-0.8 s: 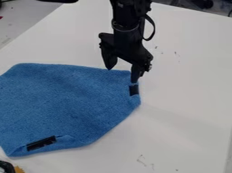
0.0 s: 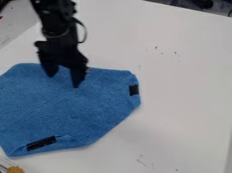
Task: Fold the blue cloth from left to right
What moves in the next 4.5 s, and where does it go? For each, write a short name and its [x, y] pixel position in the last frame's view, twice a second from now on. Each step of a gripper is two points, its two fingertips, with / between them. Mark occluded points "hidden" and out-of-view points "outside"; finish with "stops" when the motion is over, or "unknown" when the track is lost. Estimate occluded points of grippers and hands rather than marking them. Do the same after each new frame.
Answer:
blue cloth: [60, 105] [60, 105] [60, 105] [60, 105] [58, 104] [57, 103] [67, 98] [83, 91] [107, 88] [120, 89]
black robot gripper: [51, 77]/[76, 87] outside outside outside outside outside outside [88, 44]/[91, 45] [133, 58]/[136, 60] [149, 69]/[153, 72]

